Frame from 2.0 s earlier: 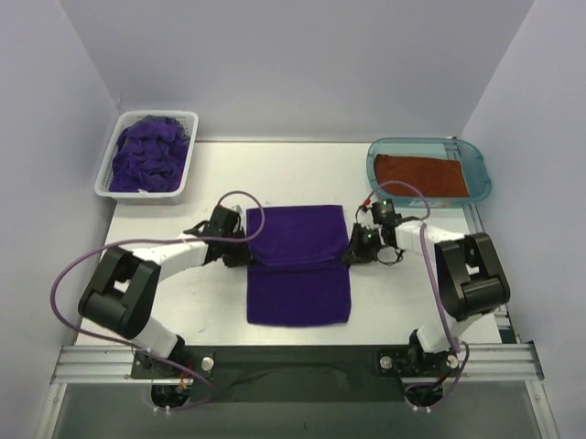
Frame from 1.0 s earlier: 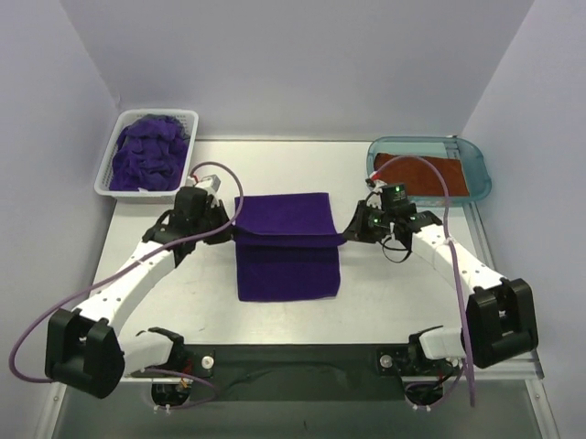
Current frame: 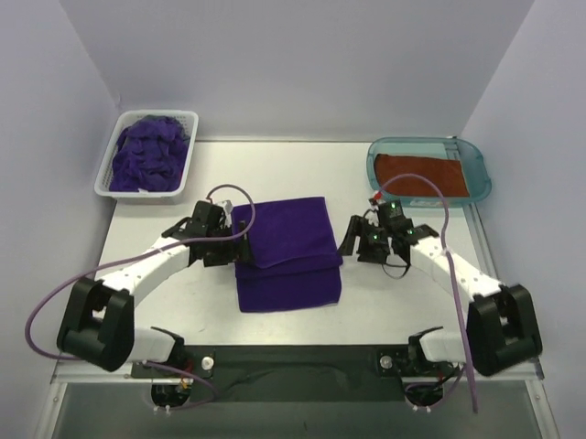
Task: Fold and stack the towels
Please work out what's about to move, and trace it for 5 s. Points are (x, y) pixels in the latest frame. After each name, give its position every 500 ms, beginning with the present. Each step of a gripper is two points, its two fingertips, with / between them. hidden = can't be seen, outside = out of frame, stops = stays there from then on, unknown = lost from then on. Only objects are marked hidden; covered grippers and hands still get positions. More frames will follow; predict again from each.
robot's left gripper: (227, 262)/(254, 257) (203, 242)/(233, 239) (199, 243)/(229, 239) (198, 243)/(228, 240) (221, 247)/(249, 248) (267, 276)/(287, 280) (269, 286)/(287, 288) (264, 281)/(278, 281) (300, 281)/(319, 293) (322, 288)/(332, 306) (328, 291)/(332, 303)
robot's right gripper: (338, 254)/(355, 257) (333, 285)/(347, 291) (302, 273)/(318, 274) (336, 286)/(340, 286) (341, 293)/(342, 293) (331, 286)/(331, 286) (327, 286)/(327, 286) (349, 288)/(351, 288) (358, 269)/(377, 279) (374, 276)/(392, 291) (372, 281)/(389, 295)

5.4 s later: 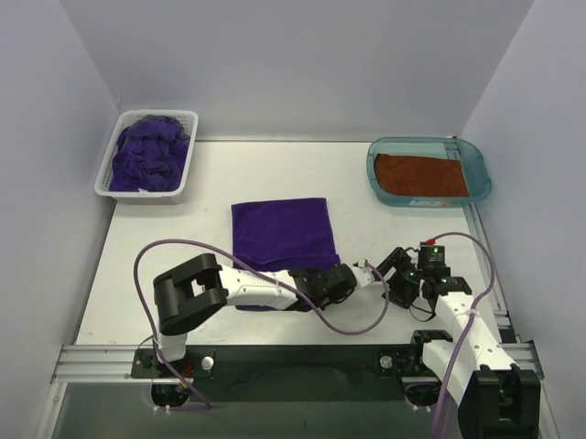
purple towel: (283, 253) (283, 253) (287, 255) (286, 256) (286, 256) (286, 257) (286, 257) (288, 259) stops
robot's left gripper: (327, 288)/(327, 288) (328, 285)/(328, 285) (338, 284)/(338, 284) (336, 284)/(336, 284) (325, 290)/(335, 288) (320, 291)/(329, 290) (316, 291)/(326, 290) (306, 289)/(318, 291) (302, 290)/(314, 292) (298, 288)/(311, 290) (269, 304)/(283, 307)
robot's right gripper: (366, 278)/(381, 292) (341, 275)/(353, 288) (336, 275)/(345, 287) (329, 273)/(336, 285) (330, 274)/(335, 283) (336, 281)/(337, 283) (339, 290)/(340, 291) (344, 291)/(344, 291) (350, 302)/(350, 302) (350, 287)/(353, 288) (341, 286)/(344, 286)

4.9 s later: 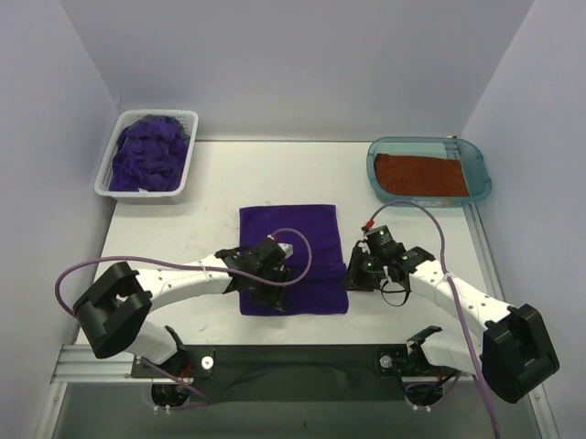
robot's left gripper: (273, 305)/(286, 308) (234, 261)/(258, 259) (235, 257)/(256, 255) (237, 258)/(258, 261) (239, 260)/(259, 264) (238, 262)/(258, 266) (238, 265)/(258, 269) (240, 266)/(259, 262) (240, 264)/(255, 254) (243, 267)/(256, 258) (248, 268)/(252, 265)
robot's right gripper: (341, 286)/(344, 287) (344, 262)/(356, 263) (341, 260)/(351, 260) (333, 265)/(342, 263) (328, 269)/(336, 267) (325, 271)/(330, 269) (327, 282)/(332, 280) (329, 288)/(334, 286) stops

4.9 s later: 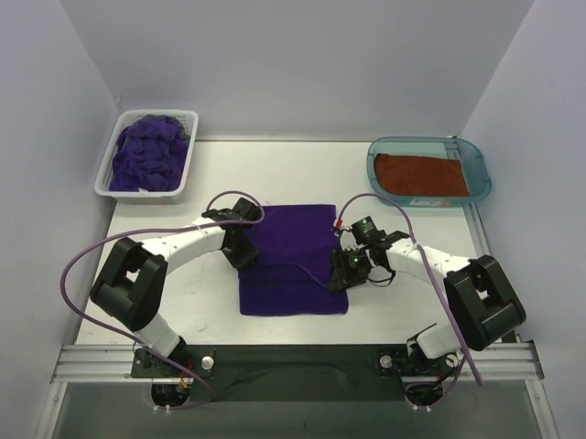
robot's left gripper: (247, 268)/(252, 264) (239, 266)/(257, 257) (239, 254)/(263, 258) (237, 258)/(258, 264) (238, 260)/(259, 265) (241, 260)/(260, 264) (241, 262)/(257, 264) (245, 263)/(259, 264) (245, 268)/(259, 269) (237, 265)/(252, 264) (243, 270)/(254, 269)
robot's right gripper: (329, 290)/(335, 289) (328, 287)/(335, 285) (327, 288)/(335, 280) (329, 287)/(334, 280) (332, 287)/(333, 286) (330, 277)/(330, 277) stops

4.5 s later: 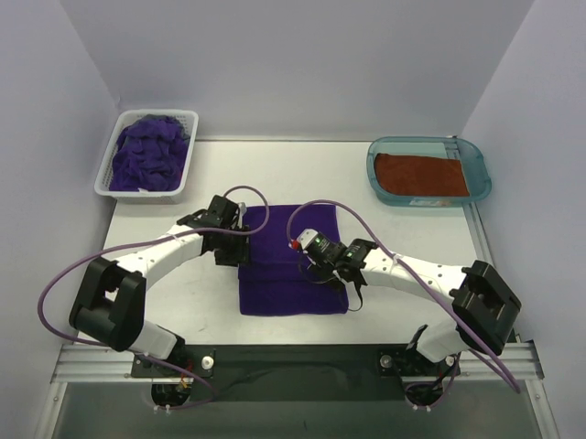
robot's left gripper: (236, 265)/(252, 264) (243, 270)/(254, 268) (247, 266)/(258, 265) (250, 263)/(261, 262) (256, 265)/(266, 263) (248, 264)/(257, 263) (251, 260)/(255, 260) (247, 255)/(248, 255) (241, 235)/(242, 236) (242, 283)/(244, 282) (244, 304)/(245, 304)
robot's right gripper: (334, 278)/(334, 278) (334, 278)/(334, 278) (334, 278)/(334, 278) (334, 278)/(334, 278) (334, 278)/(334, 278) (334, 278)/(334, 278) (334, 279)/(334, 279) (336, 273)/(336, 273) (349, 248)/(349, 248) (350, 277)/(350, 277) (349, 300)/(349, 300)

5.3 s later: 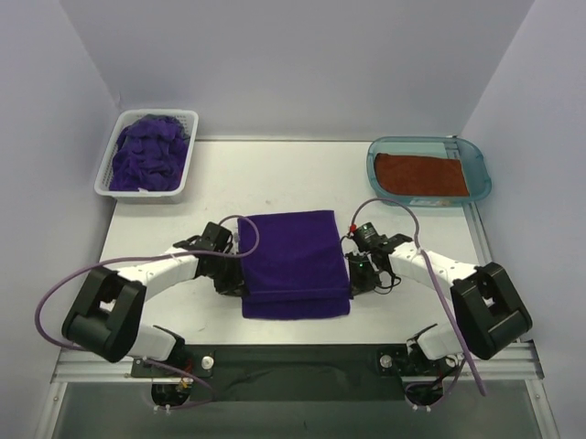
purple towel: (292, 266) (294, 249) (290, 253) (285, 265) (285, 265) (285, 267) (284, 270) stops
robot's left gripper: (247, 295)/(249, 295) (243, 266)/(245, 266) (237, 264)/(238, 264) (234, 292)/(235, 292) (234, 285)/(236, 285) (231, 253)/(232, 253) (233, 293)/(234, 293) (234, 302)/(240, 301) (227, 294)/(247, 291) (239, 283)/(256, 282) (238, 306)/(250, 306)
robot's right gripper: (350, 294)/(350, 294) (348, 269)/(348, 269) (346, 268)/(346, 268) (341, 302)/(341, 302) (342, 292)/(342, 292) (344, 266)/(344, 266) (343, 298)/(343, 298) (339, 308)/(344, 308) (334, 303)/(340, 300) (326, 293)/(331, 292) (322, 316)/(324, 315)

